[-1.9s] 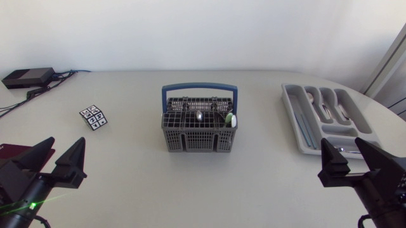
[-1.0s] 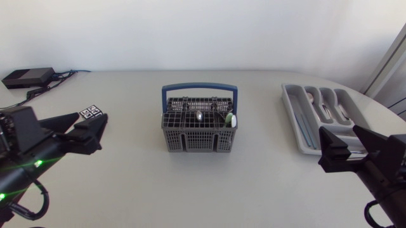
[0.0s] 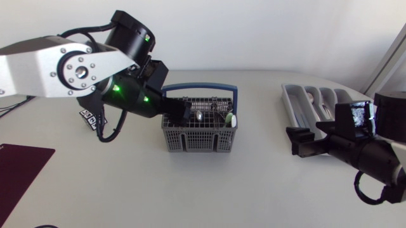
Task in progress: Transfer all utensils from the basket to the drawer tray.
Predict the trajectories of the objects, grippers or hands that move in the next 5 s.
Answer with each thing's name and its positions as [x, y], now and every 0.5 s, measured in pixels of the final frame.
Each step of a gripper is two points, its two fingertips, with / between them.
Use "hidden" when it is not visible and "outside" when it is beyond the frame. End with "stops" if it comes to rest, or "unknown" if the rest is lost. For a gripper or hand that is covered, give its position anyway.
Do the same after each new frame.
gray cutlery basket with blue handle: [200, 120] [200, 120] [200, 120] [201, 122] [202, 123] [196, 124] [192, 124] stops
metal teaspoon: [199, 125] hidden hidden [201, 126] [202, 127] [199, 127] [195, 122] [194, 110] [208, 114] [221, 132] [227, 150]
robot's left gripper: [165, 111]/[192, 119] [186, 114]/[211, 121] [193, 117]/[209, 120] [203, 113]/[206, 113] [205, 115]/[206, 115] [202, 115]/[203, 115] [199, 105]/[199, 105] [195, 89]/[195, 89] [204, 94]/[204, 94] [229, 139]/[229, 139] [237, 163]/[237, 163]
robot's right gripper: [285, 130]/[316, 126] [268, 138]/[294, 127] [266, 137]/[292, 126] [265, 136]/[290, 126] [265, 137]/[290, 126] [263, 140]/[287, 129] [262, 141]/[286, 129] [261, 141]/[285, 129] [258, 146]/[280, 129] [232, 170]/[247, 136] [230, 186]/[235, 164]

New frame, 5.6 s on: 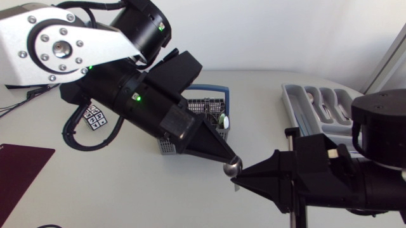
metal teaspoon: [234, 172] [263, 154] [292, 135] [319, 138] [346, 141] [353, 146] [349, 149] [348, 149] hidden hidden hidden
robot's left gripper: [237, 165]/[237, 165] [235, 105]/[248, 106] [207, 86]/[223, 92] [201, 94]/[217, 109] [203, 96]/[216, 120] [203, 108]/[209, 137] [212, 102]/[213, 130] [215, 109]/[212, 128] [215, 114]/[213, 123] [215, 113]/[214, 116] [213, 111]/[213, 111]
robot's right gripper: [231, 181]/[231, 179] [236, 180]/[236, 180] [288, 142]/[288, 142] [337, 141]/[337, 141] [355, 144]/[355, 144] [355, 152]/[362, 143] [346, 149]/[359, 131] [321, 147]/[337, 126] [309, 155]/[325, 134] [307, 157]/[323, 135] [300, 160]/[315, 137]

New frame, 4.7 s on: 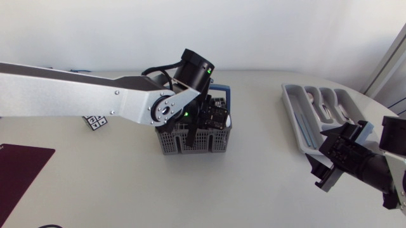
metal teaspoon: hidden hidden [215, 105] [225, 102] [240, 122] [249, 123] [255, 124] [256, 131] [276, 139] [321, 138] [350, 140]
robot's left gripper: [215, 114]/[214, 115] [213, 104]/[213, 104] [207, 89]/[207, 89] [213, 77]/[213, 77] [238, 112]/[238, 112] [247, 111]/[247, 111] [244, 111]/[245, 111] [237, 105]/[250, 112] [214, 74]/[243, 84] [215, 92]/[243, 103] [217, 102]/[243, 114]
robot's right gripper: [305, 156]/[320, 134] [299, 161]/[314, 138] [296, 163]/[312, 140] [285, 157]/[304, 133] [259, 145]/[280, 120] [247, 132]/[258, 119] [249, 127]/[252, 123] [247, 131]/[248, 131] [272, 146]/[272, 145] [315, 142]/[315, 142] [344, 142]/[345, 142]

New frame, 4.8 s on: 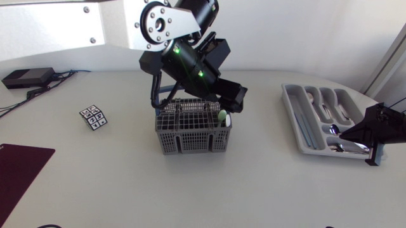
metal teaspoon: [348, 138] [352, 144] [349, 149] [349, 149] [349, 149] hidden hidden hidden hidden hidden hidden
white plastic spoon: [226, 129] [226, 129] [226, 129] [226, 129] [226, 129] [226, 129] [226, 129] [230, 116] [232, 107] [236, 118] [243, 139]
robot's left gripper: [217, 99]/[244, 111] [218, 102]/[243, 113] [220, 109]/[240, 118] [224, 116]/[235, 120] [225, 121]/[233, 124] [229, 121]/[232, 122] [231, 122]/[231, 122] [233, 112]/[233, 112] [235, 90]/[235, 90] [241, 127]/[241, 127] [256, 149]/[256, 149]
robot's right gripper: [338, 139]/[338, 138] [346, 145]/[346, 145] [346, 149]/[349, 138] [336, 147]/[342, 131] [320, 154]/[326, 135] [311, 155]/[317, 136] [308, 160]/[314, 140] [303, 158]/[309, 137] [289, 153]/[297, 132] [266, 152]/[273, 126] [246, 170]/[248, 149]

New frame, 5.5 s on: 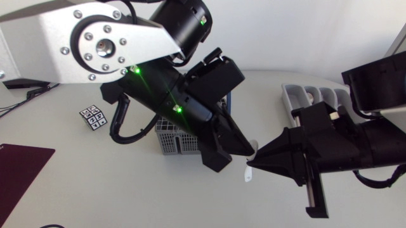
white plastic spoon: [251, 160] [259, 154] [313, 136] [358, 134] hidden [351, 150] [353, 151] hidden [351, 151] [351, 151] hidden
robot's left gripper: [254, 155]/[254, 155] [250, 131]/[266, 159] [220, 96]/[243, 117] [214, 103]/[235, 122] [208, 102]/[229, 120] [209, 106]/[229, 123] [211, 109]/[230, 124] [217, 109]/[228, 117] [220, 111]/[225, 116] [221, 117]/[224, 120] [223, 120]/[223, 120]
robot's right gripper: [246, 166]/[246, 163] [255, 160]/[255, 160] [310, 140]/[310, 140] [354, 137]/[354, 137] [364, 140]/[364, 140] [351, 154]/[357, 146] [348, 157]/[364, 139] [334, 151]/[351, 132] [328, 153]/[344, 134] [326, 157]/[341, 138] [323, 159]/[338, 139]

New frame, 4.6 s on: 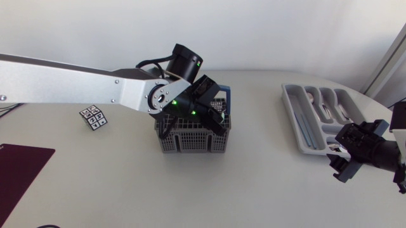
light green plastic spoon: [220, 124] [220, 124] [220, 124] hidden hidden hidden hidden hidden [234, 110] [248, 132] [255, 149]
robot's left gripper: [222, 118]/[224, 120] [222, 119]/[224, 120] [218, 117]/[229, 125] [220, 117]/[230, 124] [223, 119]/[226, 121] [223, 119]/[224, 120] [226, 114]/[226, 114] [230, 100]/[230, 100] [235, 89]/[235, 89] [253, 127]/[254, 127] [260, 142]/[261, 143]
robot's right gripper: [326, 157]/[341, 138] [322, 159]/[338, 139] [321, 159]/[336, 139] [320, 161]/[335, 141] [320, 161]/[335, 142] [320, 163]/[334, 144] [319, 164]/[333, 145] [315, 161]/[331, 141] [298, 149]/[313, 126] [265, 162]/[275, 134] [252, 168]/[256, 147]

